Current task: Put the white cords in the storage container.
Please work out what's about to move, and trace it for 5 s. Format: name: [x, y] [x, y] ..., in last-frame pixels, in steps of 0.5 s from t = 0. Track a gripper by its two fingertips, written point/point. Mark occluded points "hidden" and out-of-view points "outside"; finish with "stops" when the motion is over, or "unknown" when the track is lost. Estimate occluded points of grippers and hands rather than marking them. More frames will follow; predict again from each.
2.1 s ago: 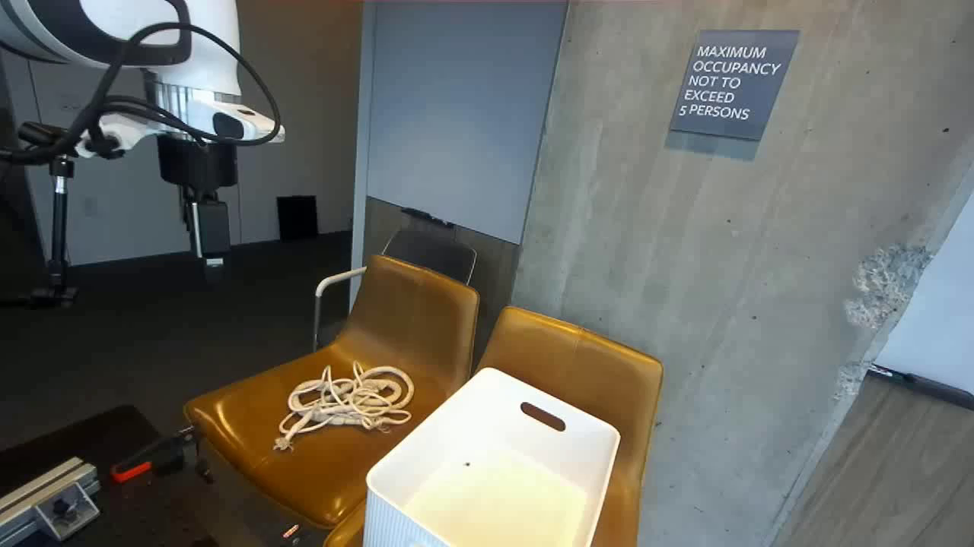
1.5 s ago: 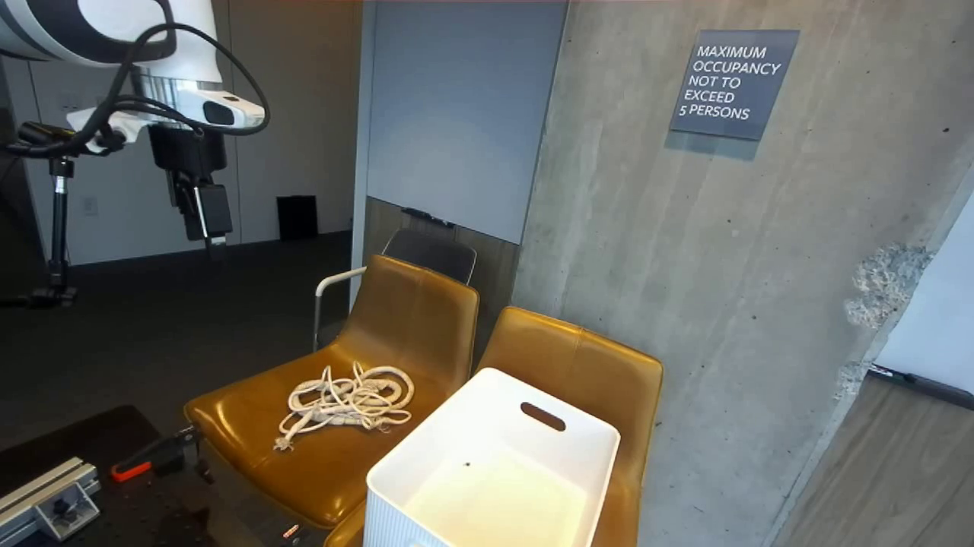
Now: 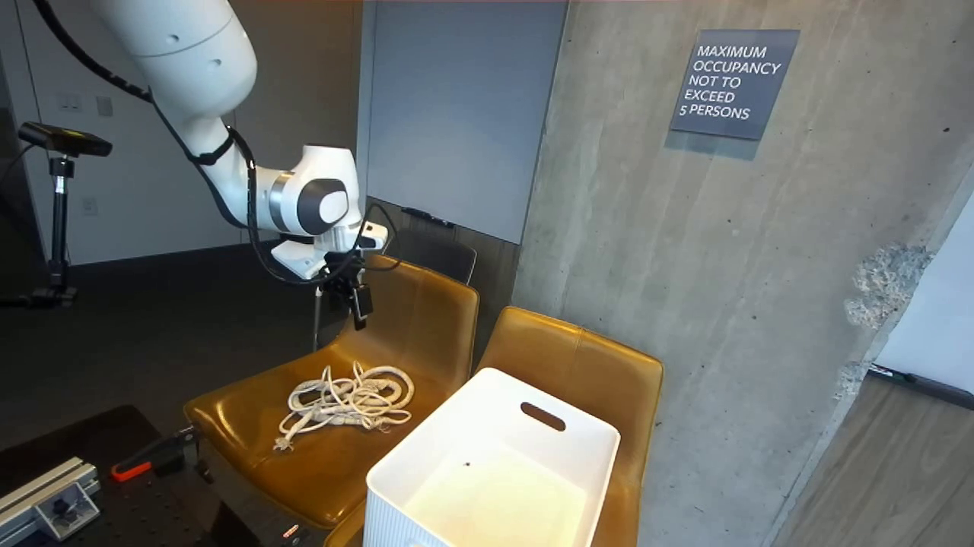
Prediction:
tangled bundle of white cords: [348, 403] [348, 403] [348, 403] [348, 403] [348, 403] [349, 405] [350, 406] [338, 387] [331, 337] [343, 275] [364, 212]
gripper: [361, 325]/[338, 309] [367, 371]/[343, 357] [364, 388]/[337, 377] [362, 397]/[333, 389] [362, 397]/[331, 394] [374, 413]/[349, 410] [368, 415]/[360, 414] [353, 393]/[349, 392] [346, 322]/[342, 322] [362, 244]/[358, 244] [389, 153]/[385, 153]

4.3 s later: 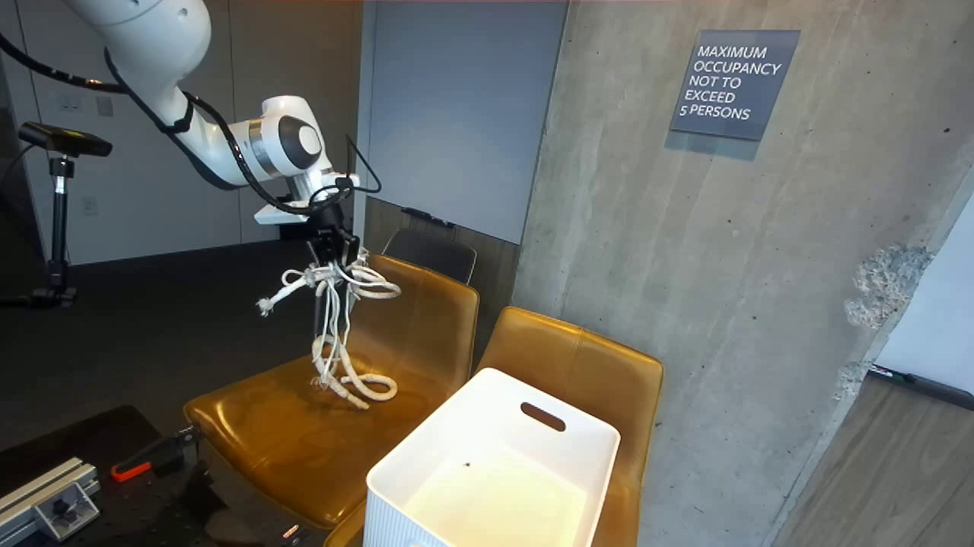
tangled bundle of white cords: [333, 304] [354, 241] [376, 179] [400, 140] [443, 153] [490, 189] [519, 264] [521, 319] [510, 394] [497, 484] [493, 514]
short thick white cord: [348, 380] [341, 397] [332, 414] [327, 425] stops
gripper: [352, 281]/[348, 281] [378, 198]/[374, 198] [398, 108]/[395, 109] [417, 97]/[413, 98] [460, 116]/[456, 117] [523, 154]/[518, 154] [553, 243]/[548, 241] [555, 297]/[550, 293] [563, 313]/[538, 295] [518, 326]/[482, 299] [420, 340]/[388, 317]

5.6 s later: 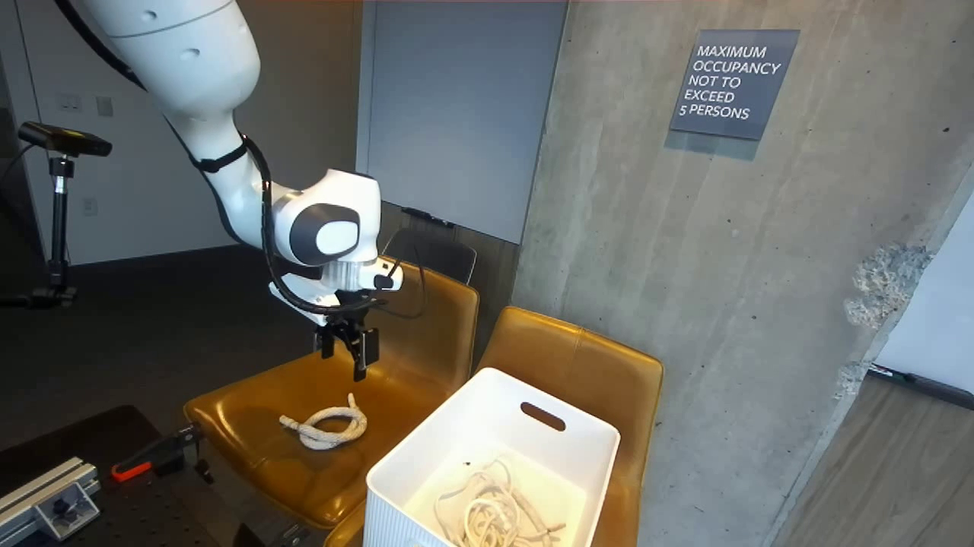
short thick white cord: [327, 425] [327, 426] [327, 427] [324, 427] [322, 427] [322, 426] [321, 426] [324, 407] [361, 333] [395, 264] [449, 256]
gripper: [361, 377]/[331, 357] [357, 419]/[330, 400] [355, 441]/[340, 432] [354, 439]/[351, 437] [370, 443]/[353, 432] [375, 446]/[360, 436] [366, 441]/[362, 438] [349, 385]/[345, 383] [371, 293]/[368, 291] [413, 204]/[410, 203] [480, 155]/[477, 154]

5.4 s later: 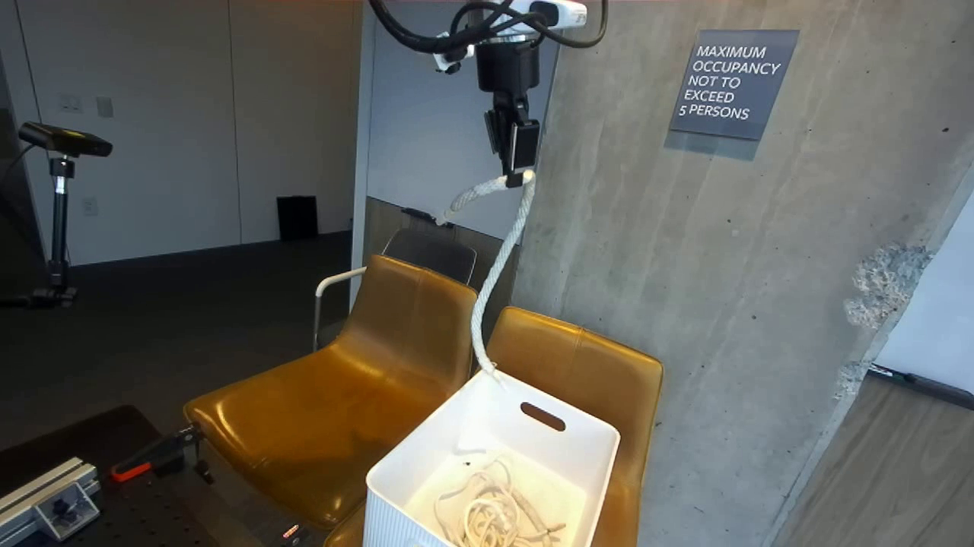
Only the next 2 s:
short thick white cord: [493, 252] [537, 331] [505, 375] [470, 495] [470, 495]
gripper: [517, 189]/[514, 186] [550, 260]/[546, 256] [535, 315]/[531, 309] [503, 305]/[488, 286] [416, 284]/[399, 261]

